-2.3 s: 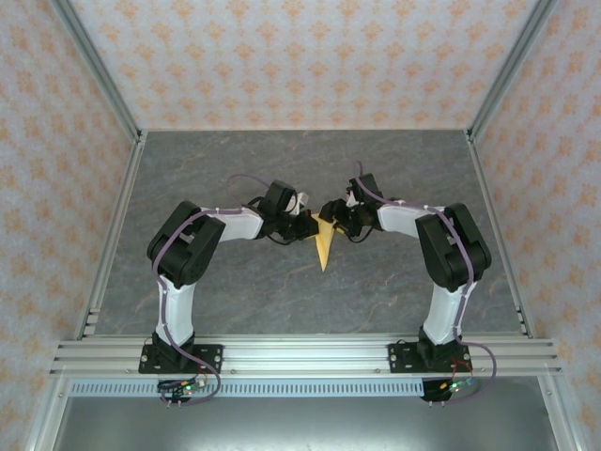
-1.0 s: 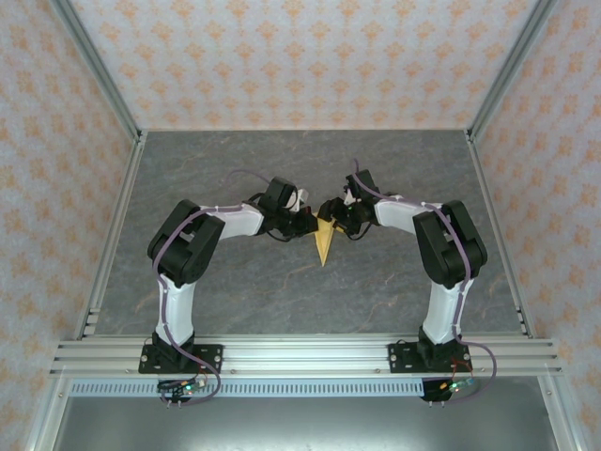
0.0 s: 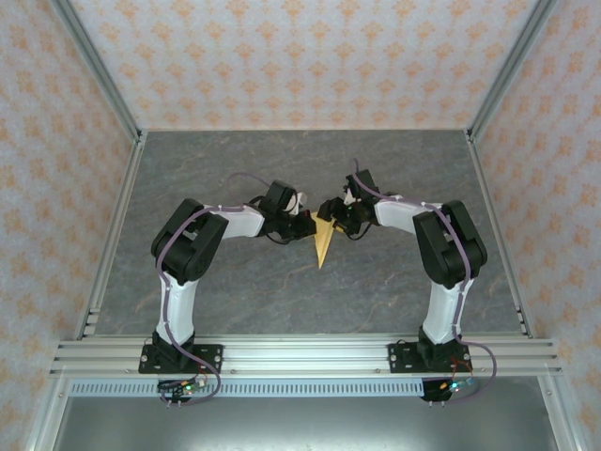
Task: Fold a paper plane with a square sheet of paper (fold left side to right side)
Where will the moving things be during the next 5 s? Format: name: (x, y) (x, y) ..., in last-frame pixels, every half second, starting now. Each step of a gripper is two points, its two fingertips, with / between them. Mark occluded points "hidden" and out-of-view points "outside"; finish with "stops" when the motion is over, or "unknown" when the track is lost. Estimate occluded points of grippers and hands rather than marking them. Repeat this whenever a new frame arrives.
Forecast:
robot's left gripper: (316, 232)/(316, 232) (316, 232)/(316, 232) (316, 232)/(316, 232) (316, 232)/(316, 232) (316, 232)/(316, 232) (316, 232)/(316, 232) (312, 224)/(314, 223) (331, 245)/(333, 244) (328, 251)/(330, 251) stops
robot's right gripper: (320, 218)/(333, 226) (321, 205)/(331, 211) (322, 219)/(324, 220) (324, 222)/(326, 223) (325, 224)/(327, 225) stops

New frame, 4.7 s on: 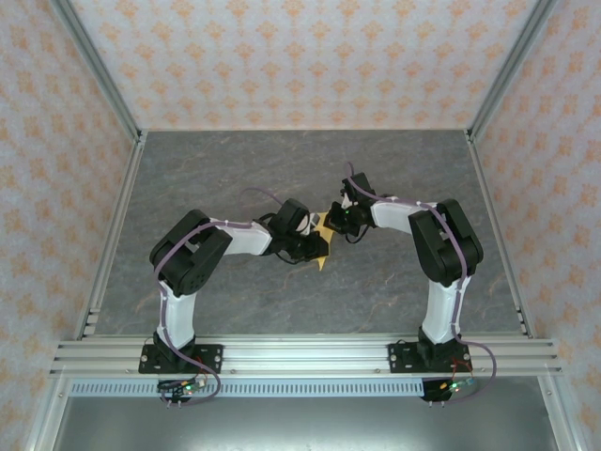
robot's right gripper: (327, 227)/(328, 227) (330, 227)/(331, 227) (321, 234)/(322, 234) (323, 237)/(323, 237) (326, 230)/(327, 230) (329, 224)/(329, 224) (334, 213)/(335, 213) (345, 203)/(346, 203) (327, 215)/(327, 215) (324, 227)/(324, 227) (324, 228)/(325, 228)

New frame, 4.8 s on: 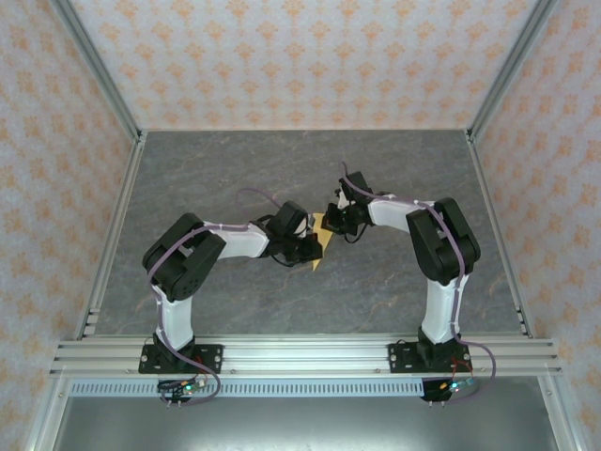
robot's left gripper: (322, 258)/(322, 258) (323, 257)/(324, 257) (322, 264)/(323, 264) (321, 264)/(321, 264) (319, 265)/(320, 265) (319, 266)/(320, 266) (318, 268)/(319, 268) (313, 269)/(313, 269) (321, 257)/(322, 256) (318, 262)/(319, 261) (309, 280)/(310, 280)

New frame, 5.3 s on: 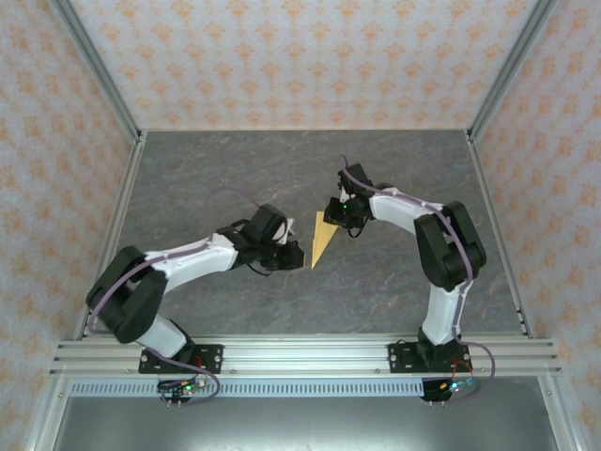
yellow paper plane: (323, 233) (322, 233) (322, 232) (322, 236) (328, 247) (330, 247) (329, 247) (329, 247) (328, 247) (326, 244) (329, 228)
robot's left gripper: (301, 264)/(303, 263) (266, 224)/(278, 222) (259, 230)/(273, 227) (249, 226)/(264, 223) (244, 224)/(261, 221) (241, 224)/(264, 219) stops
robot's right gripper: (328, 220)/(334, 222) (312, 224)/(336, 227) (326, 234)/(329, 234) (322, 225)/(322, 225) (338, 244)/(349, 248) (326, 250)/(342, 251) (325, 257)/(340, 257) (324, 258)/(339, 257) (325, 262)/(337, 261) (321, 261)/(332, 260) (326, 249)/(327, 249)

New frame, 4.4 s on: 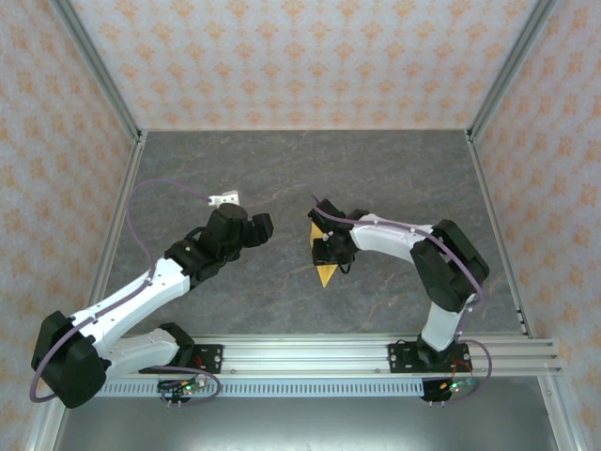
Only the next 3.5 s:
yellow paper plane: (326, 247) (329, 231) (331, 215) (333, 202) stops
robot's left gripper: (241, 224)/(266, 219) (240, 224)/(265, 219) (231, 219)/(265, 216) (234, 219)/(268, 219) (227, 215)/(261, 213) (181, 205)/(213, 190) (152, 218)/(186, 203) (176, 221)/(208, 216)
robot's right gripper: (320, 261)/(332, 260) (326, 258)/(327, 258) (328, 207)/(329, 207) (329, 216)/(332, 216) (327, 216)/(339, 215) (359, 194)/(390, 194) (417, 212)/(449, 223) (410, 211)/(441, 221)

